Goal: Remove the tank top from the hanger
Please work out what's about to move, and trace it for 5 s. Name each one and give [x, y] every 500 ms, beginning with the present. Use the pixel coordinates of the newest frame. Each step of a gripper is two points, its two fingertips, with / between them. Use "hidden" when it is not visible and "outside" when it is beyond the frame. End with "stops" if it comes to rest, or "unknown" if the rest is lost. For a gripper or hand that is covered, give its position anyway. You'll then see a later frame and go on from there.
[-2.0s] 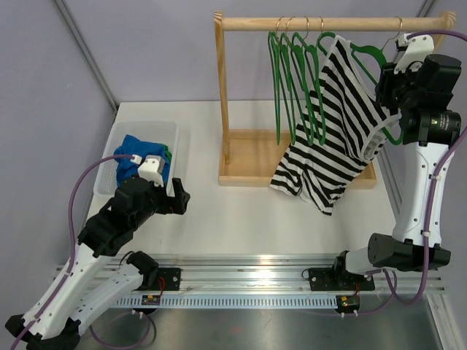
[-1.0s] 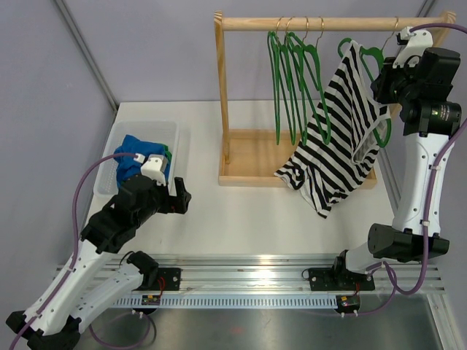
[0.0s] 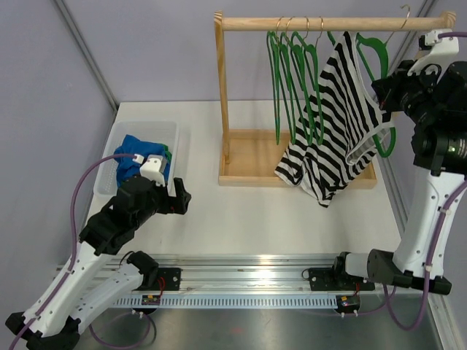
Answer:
black-and-white striped tank top: [336, 125] [330, 162] [311, 196] [301, 206] [284, 209] [263, 211] [261, 210] [258, 209] [252, 211] [242, 211] [244, 210]
green plastic hanger: [366, 84] [351, 146] [316, 199] [297, 213] [282, 216] [261, 218] [257, 213] [255, 212] [251, 218] [257, 224] [261, 219]
robot's left gripper: [164, 191]/[190, 195] [162, 190]/[187, 193] [187, 186]/[209, 189] [213, 189]/[235, 196] [225, 179]/[249, 185] [212, 182]/[235, 187] [201, 189]/[223, 192] [209, 192]/[214, 193] [192, 190]/[192, 190] [185, 187]/[185, 187] [187, 187]/[187, 187]
robot's right gripper: [377, 83]/[377, 83] [359, 159]/[359, 159] [323, 202]/[323, 202] [304, 215]/[304, 215] [287, 214]/[287, 214] [262, 216]/[262, 216] [258, 210]/[258, 210] [258, 210]/[258, 210] [259, 219]/[259, 219] [269, 226]/[269, 226] [275, 226]/[275, 226]

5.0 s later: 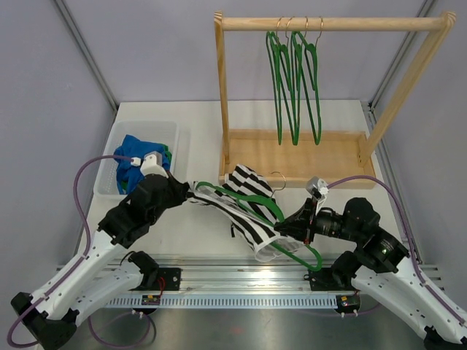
black-and-white striped tank top: [244, 210] [250, 210] [261, 216] [256, 221] [262, 219] [274, 236] [255, 241] [250, 241] stops
green plastic hanger: [261, 220] [252, 196] [242, 168] [247, 161] [291, 132] [360, 103] [391, 115] [342, 114] [328, 104] [326, 92] [323, 87]
robot's left gripper: [186, 186]/[186, 186] [205, 198]/[205, 198] [244, 235]/[244, 235] [220, 216]/[220, 216] [230, 230]/[230, 230] [221, 241]/[221, 241] [176, 215]/[190, 219] [165, 207]/[191, 216] [164, 206]/[189, 216] [165, 206]/[191, 216] [186, 206]/[212, 217]
robot's right gripper: [275, 226]/[275, 226] [286, 212]/[286, 212] [271, 182]/[271, 182] [265, 182]/[265, 182] [299, 161]/[299, 161] [358, 153]/[358, 153] [400, 138]/[400, 138] [351, 130]/[351, 130] [346, 89]/[346, 89] [334, 85]/[334, 85] [324, 85]/[345, 83]

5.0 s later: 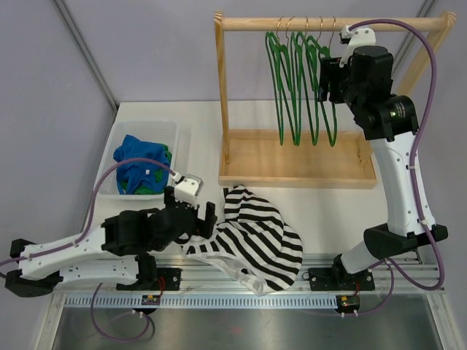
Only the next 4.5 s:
black-and-white striped tank top: [250, 241] [250, 241] [244, 241] [189, 181] [149, 155] [142, 155] [144, 160] stops
robot's left gripper: [190, 206]/[216, 217] [235, 223]/[258, 235] [246, 234]/[246, 235] [183, 170]/[184, 170] [127, 129]/[127, 129] [136, 140]/[137, 140] [134, 154]/[150, 149] [113, 152]/[143, 143] [106, 199]/[137, 191] [116, 204]/[146, 199]
robot's right gripper: [323, 85]/[349, 83] [365, 128]/[403, 133] [337, 153]/[368, 149] [336, 157]/[367, 152] [330, 160]/[360, 155] [320, 163]/[347, 157] [324, 166]/[352, 161] [334, 184]/[364, 183] [340, 191]/[371, 192] [344, 191]/[376, 192]

